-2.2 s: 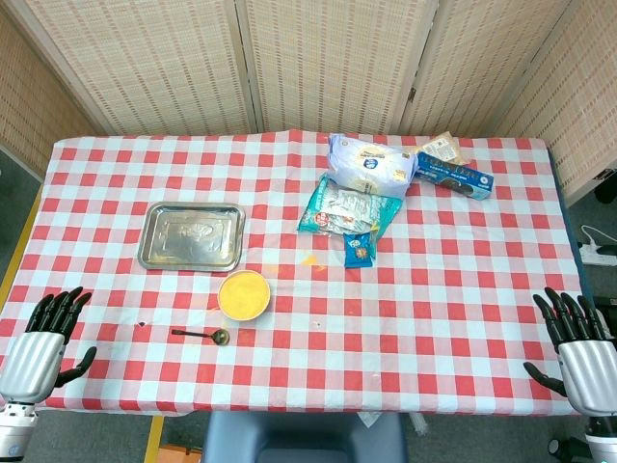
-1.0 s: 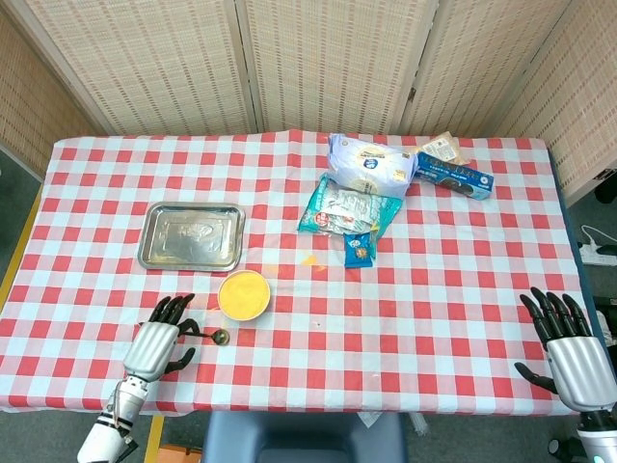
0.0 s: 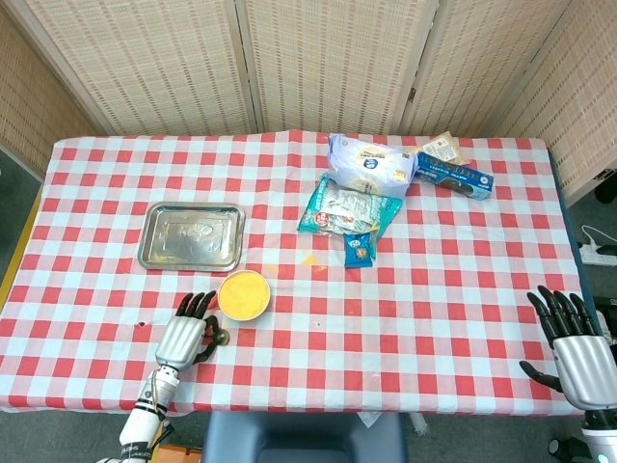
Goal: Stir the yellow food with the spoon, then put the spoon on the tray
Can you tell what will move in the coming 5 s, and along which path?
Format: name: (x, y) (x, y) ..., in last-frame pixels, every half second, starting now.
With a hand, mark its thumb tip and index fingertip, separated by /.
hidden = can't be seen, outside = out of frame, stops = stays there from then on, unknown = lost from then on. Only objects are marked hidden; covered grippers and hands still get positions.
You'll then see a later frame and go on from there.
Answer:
small dark metal spoon: (201, 336) (199, 333) (198, 332) (198, 332) (198, 332) (198, 331) (196, 332) (185, 330) (171, 316) (186, 299) (212, 296)
left robot hand: (214, 343)/(216, 337) (213, 340)/(214, 335) (210, 338)/(212, 329) (206, 336)/(210, 320) (204, 334)/(208, 320) (205, 334)/(207, 324) (203, 334)/(203, 329) (192, 332)/(192, 328) (179, 319)/(178, 314) (192, 301)/(193, 295) (220, 298)/(224, 286)

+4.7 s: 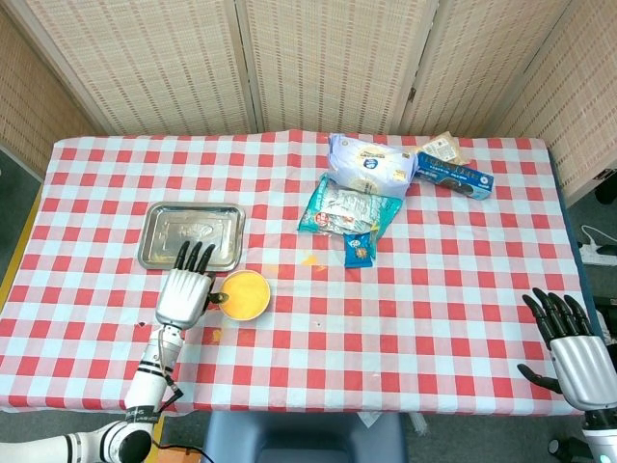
small dark metal spoon: (202, 296) (219, 296) (224, 291) stops
left robot hand: (208, 298)/(210, 292) (228, 298)/(233, 283) (234, 294)/(245, 270) (213, 298)/(221, 279) (196, 295)/(201, 284) (205, 288)/(211, 277) (212, 286)/(217, 276) (212, 285)/(215, 277) (208, 284)/(212, 279) (205, 284)/(207, 278) (202, 284)/(204, 278)

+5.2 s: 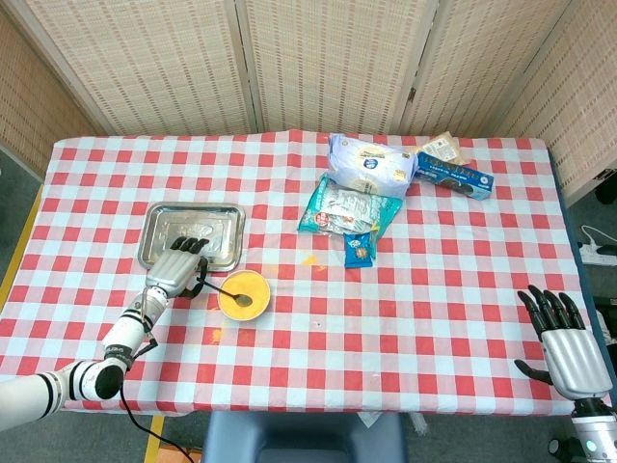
left robot hand: (202, 285)/(202, 279) (200, 283)/(201, 278) (198, 283)/(199, 279) (198, 285)/(199, 280) (195, 288)/(196, 283) (193, 292)/(194, 287) (193, 294)/(194, 289) (189, 294)/(190, 289) (190, 302)/(192, 296) (194, 299)/(196, 294) (197, 292)/(199, 286)
right robot hand: (515, 361)/(519, 291) (515, 361)/(518, 291) (515, 361)/(518, 291) (515, 361)/(518, 292) (515, 362)/(517, 293) (514, 365)/(516, 295) (515, 370)/(517, 300) (515, 374)/(517, 303) (516, 375)/(517, 304) (518, 373)/(520, 303) (519, 371)/(522, 300)

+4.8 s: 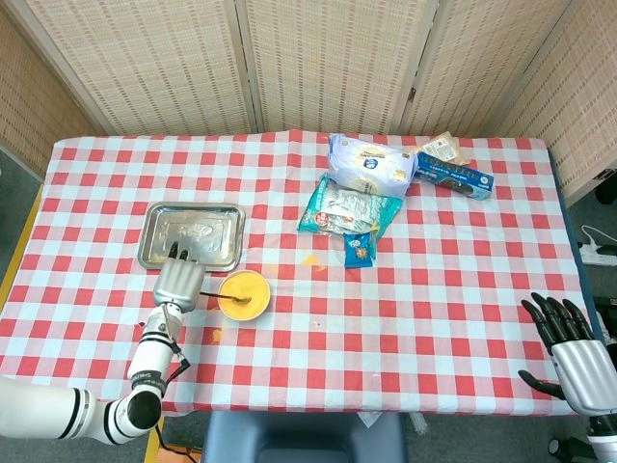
small dark metal spoon: (223, 296) (223, 289) (224, 301) (223, 296) (222, 286) (225, 284) (224, 295) (226, 292) (224, 287) (223, 293) (221, 303)

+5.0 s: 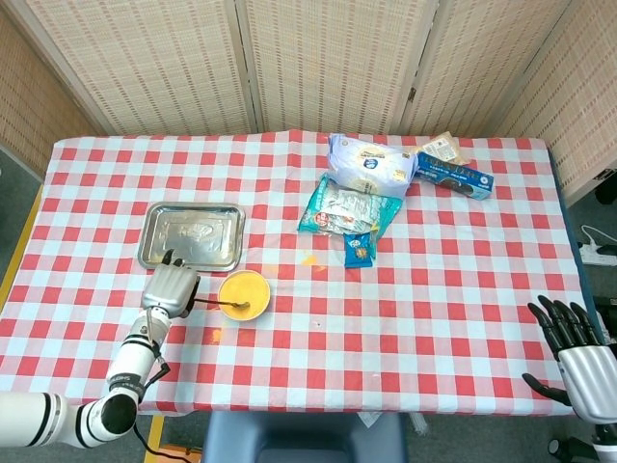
small dark metal spoon: (221, 303) (220, 301) (219, 297) (217, 290) (218, 296) (221, 302) (214, 287) (200, 249) (204, 246) stops
left robot hand: (193, 302)/(195, 296) (193, 300)/(195, 294) (193, 295)/(195, 289) (190, 287)/(192, 282) (189, 296)/(192, 290) (191, 301)/(194, 296) (184, 287)/(186, 282) (172, 254)/(173, 245) (176, 246)/(177, 220) (179, 254)/(181, 215) (179, 283)/(185, 237)
right robot hand: (523, 375)/(529, 304) (524, 375)/(529, 304) (524, 375)/(528, 304) (521, 374)/(525, 304) (519, 376)/(520, 305) (518, 378)/(519, 307) (519, 375)/(521, 305) (523, 367)/(527, 297) (523, 363)/(529, 293) (528, 361)/(538, 292) (536, 364)/(550, 294)

